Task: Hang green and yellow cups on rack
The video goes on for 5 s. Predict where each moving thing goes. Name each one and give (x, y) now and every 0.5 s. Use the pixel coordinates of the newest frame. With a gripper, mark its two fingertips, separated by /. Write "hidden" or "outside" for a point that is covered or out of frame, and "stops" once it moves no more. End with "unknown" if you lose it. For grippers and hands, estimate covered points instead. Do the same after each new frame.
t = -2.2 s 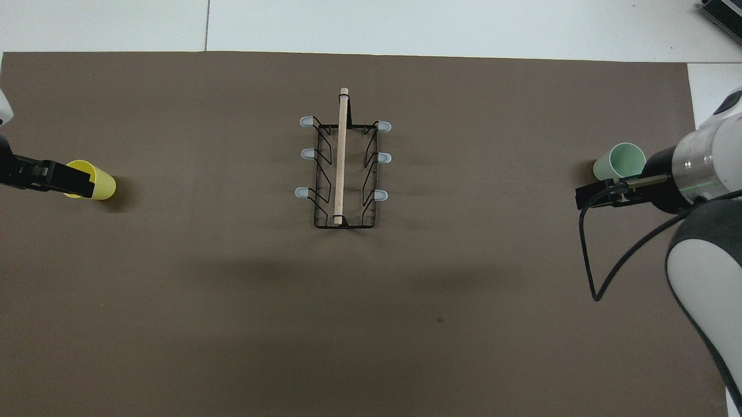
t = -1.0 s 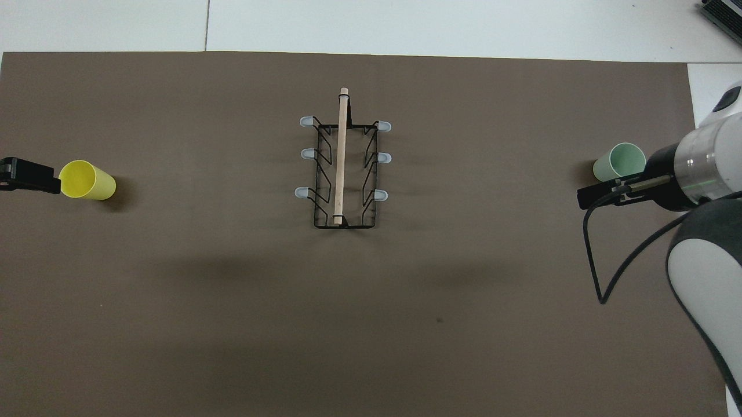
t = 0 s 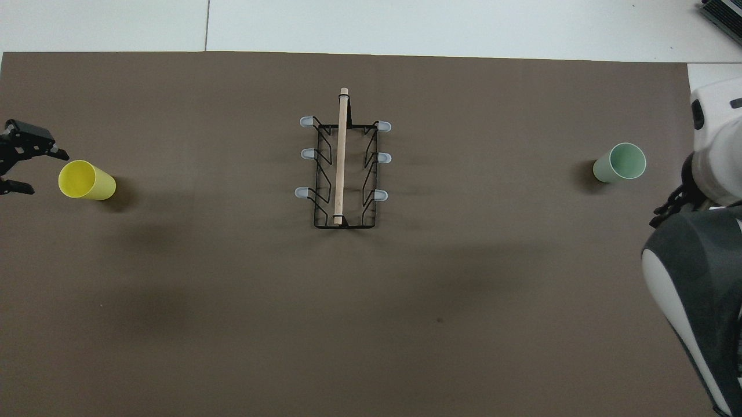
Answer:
yellow cup: (87, 181) (87, 181) (87, 181) (87, 181) (87, 181) (92, 177) (112, 163) (126, 146) (139, 133) (165, 129) (221, 140)
robot's left gripper: (62, 154)/(29, 187) (50, 132)/(34, 172) (37, 143)/(33, 183) (46, 163)/(53, 203) (66, 172)/(80, 209) (92, 160)/(105, 197) (113, 151)/(123, 179) (128, 132)/(134, 162) (135, 112)/(129, 143) (162, 102)/(142, 129) (220, 112)/(192, 133)
robot's right gripper: (707, 162)/(666, 212) (711, 156)/(682, 212) (660, 132)/(676, 184) (594, 135)/(614, 176) (572, 150)/(584, 187) (584, 145)/(597, 182) (593, 144)/(610, 179) (598, 147)/(617, 180) (605, 146)/(626, 178) (612, 152)/(627, 174) (606, 148)/(619, 171)

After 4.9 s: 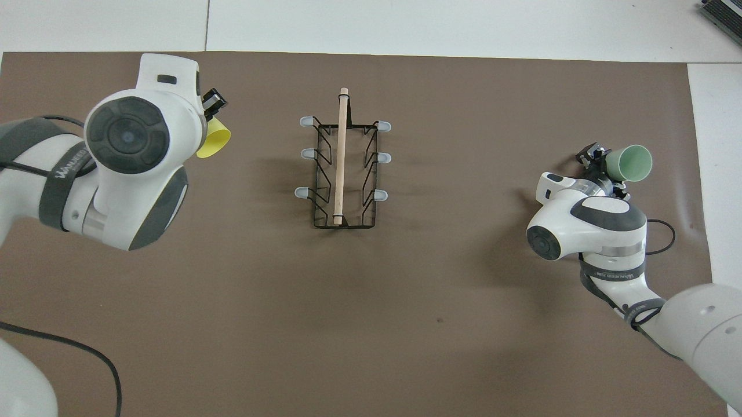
yellow cup: (206, 136) (253, 153) (281, 171) (290, 183) hidden (305, 198) stops
green cup: (628, 163) (625, 158) (625, 156) (614, 162) hidden (554, 162) (544, 143) (561, 132) (563, 126) (540, 141) (473, 155)
robot's left gripper: (207, 108)/(180, 130) (260, 135)/(230, 153) (296, 159)/(265, 173) (310, 174)/(277, 188) (307, 161)/(261, 182) (241, 133)/(192, 150) (179, 129)/(127, 137) (108, 151)/(53, 149) (57, 161)/outside (58, 182)/outside (63, 194)/(1, 185)
robot's right gripper: (610, 150)/(623, 172) (600, 142)/(610, 166) (607, 135)/(610, 163) (582, 148)/(575, 177) (571, 158)/(557, 188) (539, 144)/(521, 172) (528, 124)/(510, 153) (554, 111)/(542, 143) (543, 100)/(531, 136) (522, 104)/(509, 140) (462, 122)/(445, 155)

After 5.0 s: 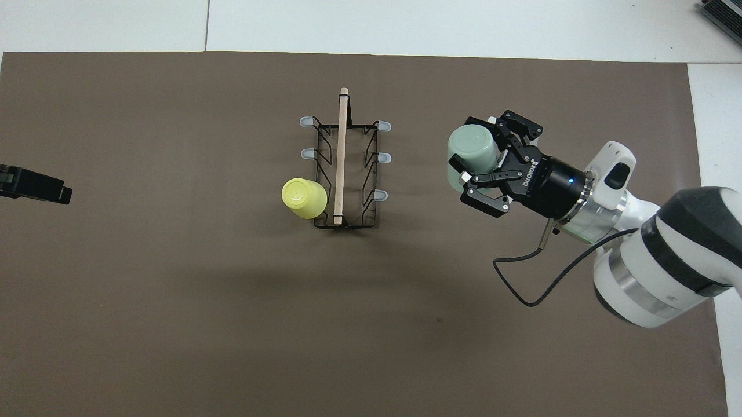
green cup: (473, 155) (422, 162) (389, 173) (379, 179) (368, 190) (370, 193) (373, 198) (375, 198) stops
robot's right gripper: (463, 122)/(446, 155) (413, 132)/(393, 163) (384, 146)/(365, 174) (375, 151)/(356, 178) (363, 166)/(345, 192) (366, 170)/(348, 195) (374, 168)/(348, 204) (385, 150)/(354, 188) (419, 138)/(387, 186) (483, 136)/(465, 191) (561, 154)/(553, 210)

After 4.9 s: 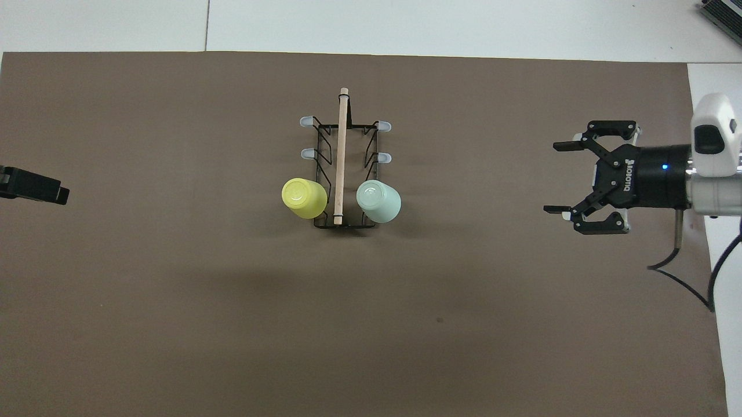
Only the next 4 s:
robot's right gripper: (554, 150)/(545, 206) (612, 177)/(602, 231) (634, 207)/(600, 242) (639, 222)/(594, 244) (647, 225)/(594, 238) (664, 215)/(609, 226) (665, 216)/(610, 223) (666, 206)/(609, 209) (658, 204)/(602, 209)

